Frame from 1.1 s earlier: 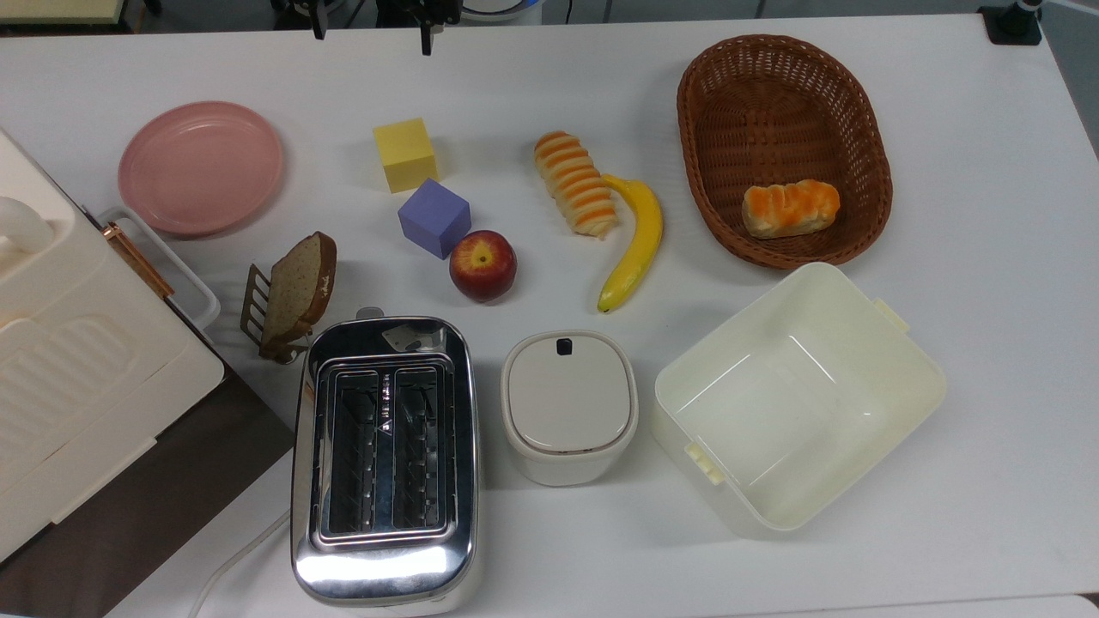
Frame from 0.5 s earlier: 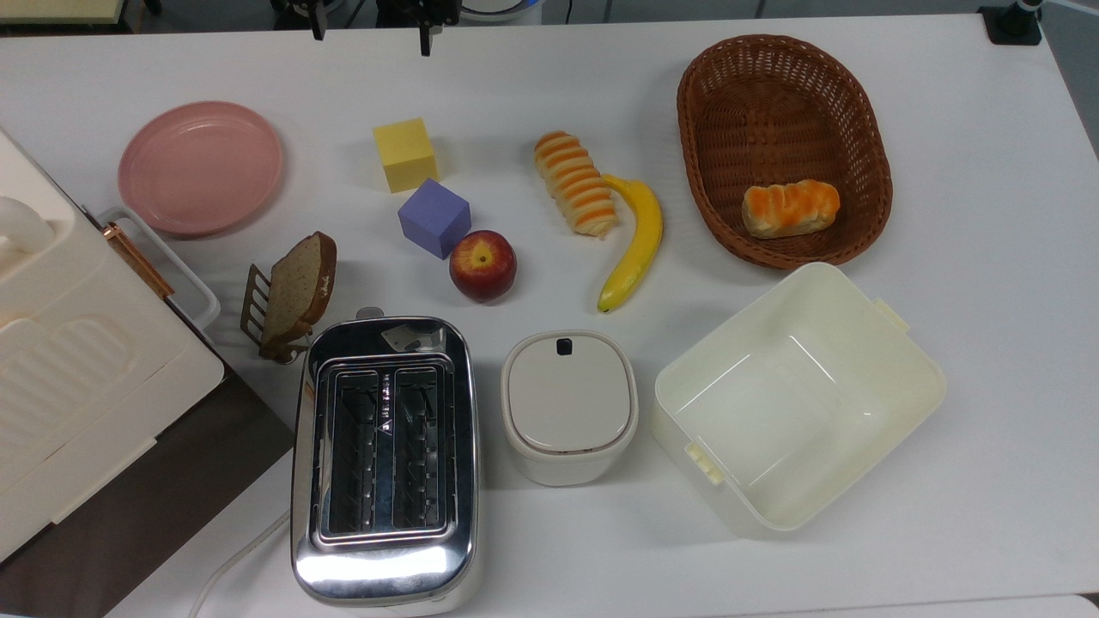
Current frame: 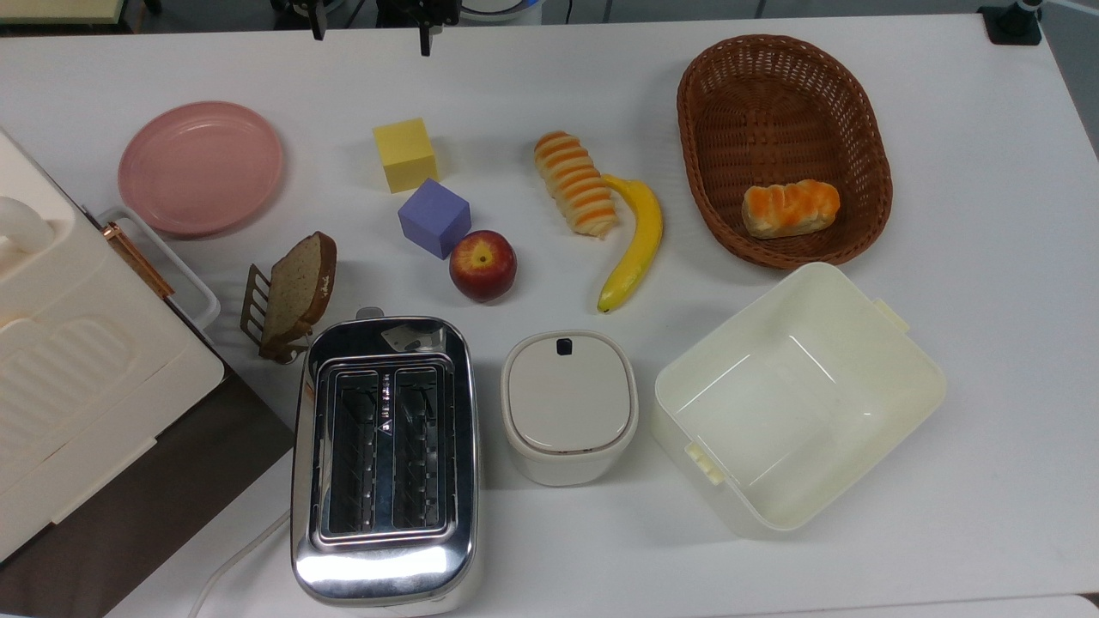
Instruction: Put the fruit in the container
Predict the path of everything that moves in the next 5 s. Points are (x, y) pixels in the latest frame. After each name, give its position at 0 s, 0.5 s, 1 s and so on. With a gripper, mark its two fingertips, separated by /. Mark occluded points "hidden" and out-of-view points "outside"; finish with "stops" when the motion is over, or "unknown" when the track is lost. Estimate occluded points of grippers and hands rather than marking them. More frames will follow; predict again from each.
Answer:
yellow banana: (637, 240) (637, 240) (637, 240) (637, 240) (637, 240) (637, 241) (635, 245) (620, 250) (606, 223) (641, 229) (740, 295)
long striped bread roll: (575, 184) (575, 184) (575, 184) (575, 184) (575, 184) (575, 184) (562, 189) (510, 208) stops
gripper: (323, 34)/(420, 49) (323, 34)/(420, 49) (421, 55)/(516, 64) (567, 116)/(655, 136) (589, 215)/(661, 242) (589, 254)/(655, 280) (619, 268)/(647, 279) (616, 273)/(642, 284) (588, 238)/(615, 249) (623, 234)/(655, 244) (736, 329)/(774, 331)

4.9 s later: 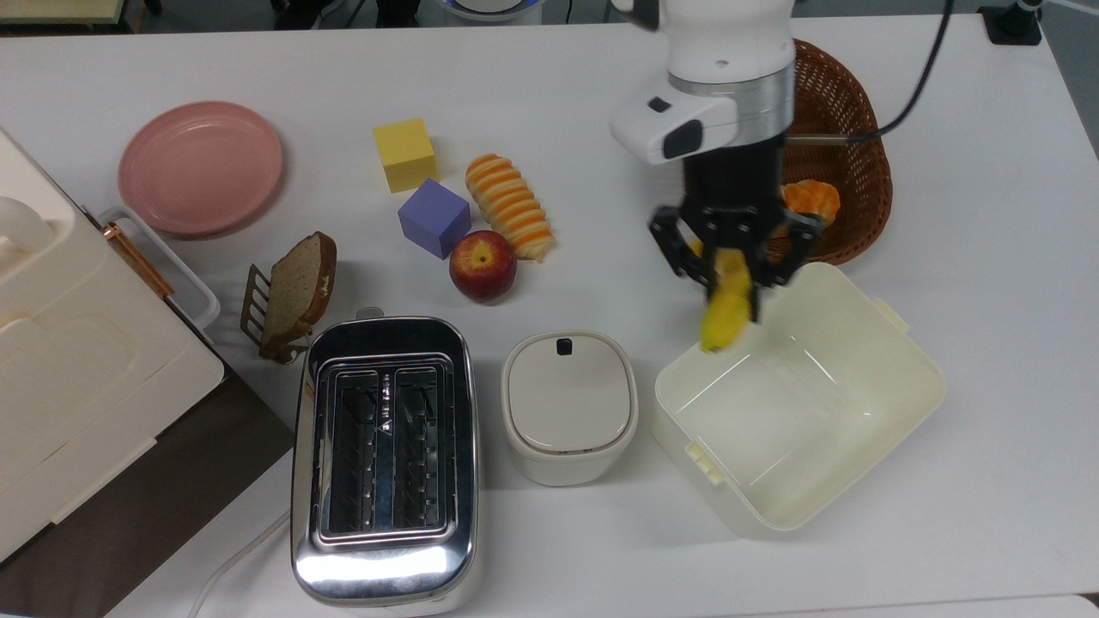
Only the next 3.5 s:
yellow banana: (725, 288) (792, 316) (825, 356) (781, 417) (767, 409) (761, 417) stops
gripper: (711, 310)/(748, 315) (787, 346)/(828, 345) (824, 380)/(866, 378) (801, 392)/(874, 392) (775, 380)/(876, 383) (681, 282)/(782, 296) (511, 106)/(614, 111) (385, 24)/(489, 19)

